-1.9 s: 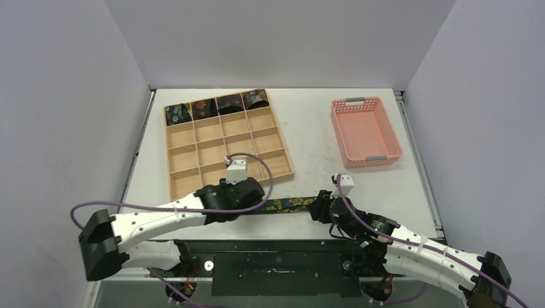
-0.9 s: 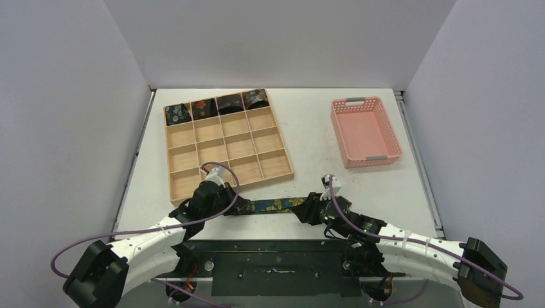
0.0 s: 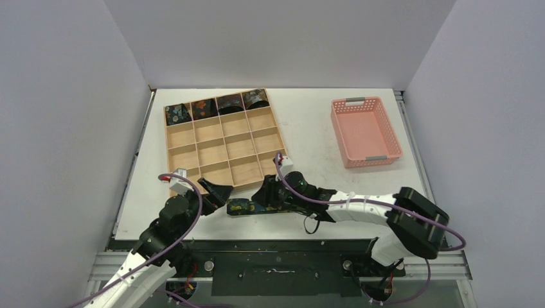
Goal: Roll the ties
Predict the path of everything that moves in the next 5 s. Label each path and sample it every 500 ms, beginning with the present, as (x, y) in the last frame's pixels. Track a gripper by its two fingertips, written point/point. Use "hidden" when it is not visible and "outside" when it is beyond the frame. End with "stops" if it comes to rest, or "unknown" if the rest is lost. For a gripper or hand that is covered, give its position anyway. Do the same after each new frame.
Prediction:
dark blue tie with yellow flowers: (278, 205) (278, 205) (278, 205) (278, 206) (278, 207) (278, 207) (278, 207) (278, 207) (285, 207) (296, 207) (300, 207)
robot's left gripper: (217, 195)/(231, 187) (200, 205)/(215, 192) (203, 208)/(221, 196) (213, 210)/(231, 200) (220, 211)/(235, 204) (229, 211)/(240, 206) (236, 209)/(240, 208) (234, 208)/(237, 207) (235, 205)/(239, 205) (238, 203)/(242, 204) (246, 204)/(250, 205)
robot's right gripper: (252, 197)/(258, 196) (237, 195)/(242, 194) (237, 194)/(240, 193) (242, 202)/(244, 202) (246, 206)/(248, 206) (248, 207)/(250, 207) (249, 207)/(251, 207) (261, 200)/(266, 199) (296, 198)/(302, 197) (306, 202)/(312, 201) (310, 203)/(316, 203)

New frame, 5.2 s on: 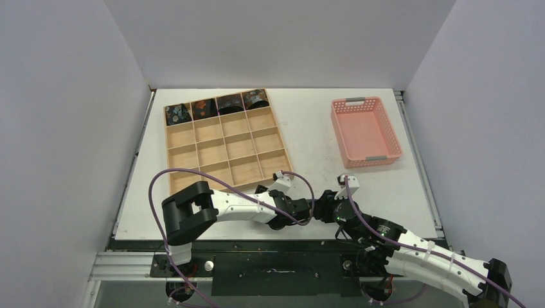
dark blue tie with yellow flowers: (300, 207) (300, 207) (295, 207) (287, 207) (284, 208) (284, 208) (284, 208) (284, 208) (284, 207) (280, 206) (273, 204)
robot's left gripper: (250, 205)/(259, 208) (257, 206)/(271, 211) (251, 203)/(275, 208) (229, 194)/(252, 193) (232, 200)/(247, 194) (236, 203)/(248, 198) (235, 210)/(249, 204) (241, 209)/(253, 205) (248, 209)/(256, 207) (252, 209)/(255, 208) (242, 205)/(246, 204)
robot's right gripper: (310, 203)/(316, 203) (310, 203)/(317, 203) (308, 203)/(322, 203) (297, 201)/(310, 200) (261, 204)/(270, 202) (255, 202)/(262, 201) (261, 206)/(266, 205) (263, 205)/(267, 204) (264, 204)/(268, 204) (263, 205)/(270, 205) (286, 194)/(299, 193)

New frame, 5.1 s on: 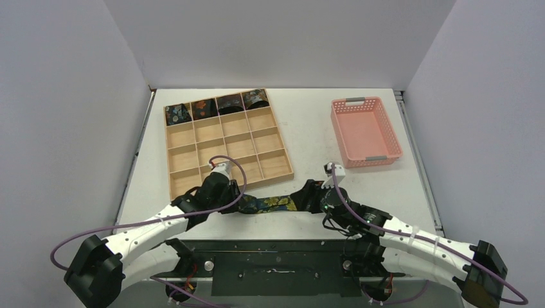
dark blue tie with yellow flowers: (272, 203) (265, 200) (260, 197) stops
robot's left gripper: (240, 205)/(245, 204) (223, 201)/(229, 201) (224, 198)/(230, 199) (232, 198)/(250, 204) (241, 193)/(261, 198) (235, 195)/(236, 195) (244, 196)/(244, 196) (241, 186)/(243, 186) (215, 193)/(233, 187) (211, 203)/(227, 194) (218, 207)/(235, 201)
robot's right gripper: (292, 195)/(305, 194) (304, 201)/(318, 201) (307, 205)/(321, 205) (308, 206)/(321, 206) (308, 207)/(321, 207) (306, 208)/(320, 208) (305, 211)/(318, 211) (301, 204)/(317, 202) (275, 177)/(293, 172) (254, 196)/(268, 190) (252, 197)/(264, 194)

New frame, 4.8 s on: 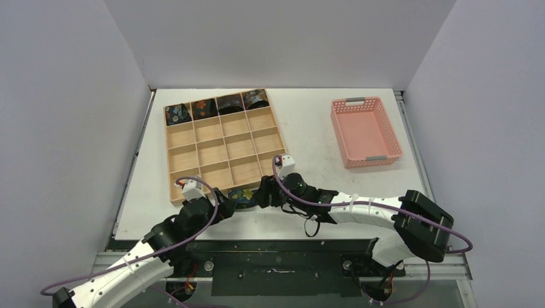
dark blue tie with yellow flowers: (260, 197) (260, 197) (260, 197) (260, 197) (260, 197) (260, 197) (260, 197) (261, 197) (266, 200) (273, 207) (277, 210)
robot's left gripper: (215, 210)/(233, 203) (217, 206)/(234, 199) (220, 207)/(236, 201) (223, 205)/(239, 198) (229, 203)/(242, 197) (234, 202)/(244, 197) (238, 200)/(243, 198) (240, 200)/(244, 198) (244, 202)/(248, 201) (253, 212)/(258, 211) (251, 211)/(256, 211)
robot's right gripper: (253, 195)/(266, 191) (246, 195)/(256, 192) (250, 195)/(259, 193) (252, 195)/(260, 194) (252, 195)/(259, 194) (252, 195)/(260, 194) (253, 195)/(260, 194) (262, 191)/(273, 190) (279, 194)/(286, 193) (291, 213)/(298, 213) (303, 208)/(317, 208)

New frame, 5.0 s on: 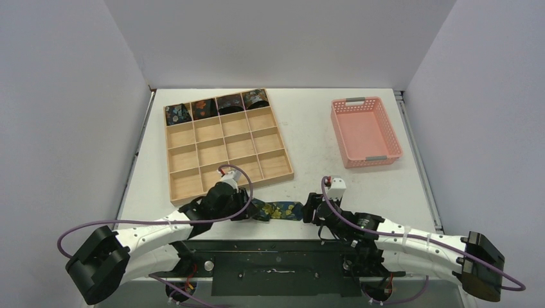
dark blue tie with yellow flowers: (277, 210) (270, 203) (266, 199) hidden hidden hidden hidden hidden hidden (267, 196) (267, 195)
robot's left gripper: (251, 212)/(256, 211) (241, 205)/(247, 205) (239, 200)/(246, 201) (244, 195)/(250, 197) (250, 193)/(259, 197) (253, 194)/(269, 200) (264, 195)/(281, 201) (268, 197)/(285, 201) (257, 194)/(275, 196) (228, 200)/(241, 197) (223, 201)/(236, 198)
robot's right gripper: (302, 209)/(316, 209) (310, 206)/(325, 207) (311, 205)/(325, 206) (312, 204)/(326, 205) (313, 204)/(327, 206) (313, 203)/(327, 205) (313, 204)/(327, 205) (313, 204)/(327, 206) (302, 207)/(315, 207) (275, 218)/(281, 216) (268, 208)/(273, 207)

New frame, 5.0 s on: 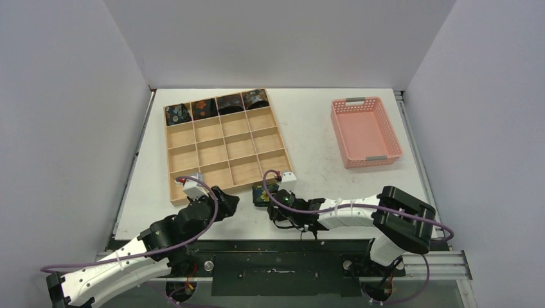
robot's left gripper: (223, 201)/(236, 198) (223, 203)/(236, 199) (225, 206)/(238, 202) (226, 207)/(239, 204) (227, 207)/(239, 204) (227, 209)/(239, 205) (228, 209)/(241, 206) (229, 209)/(244, 205) (232, 200)/(247, 194) (238, 202)/(251, 194) (242, 204)/(256, 193)
robot's right gripper: (268, 209)/(273, 208) (269, 202)/(274, 201) (263, 198)/(271, 197) (262, 208)/(267, 207) (257, 204)/(258, 204) (253, 200)/(255, 200) (271, 208)/(276, 207) (273, 195)/(277, 195) (284, 187)/(300, 184) (277, 181)/(287, 182) (271, 185)/(281, 185)

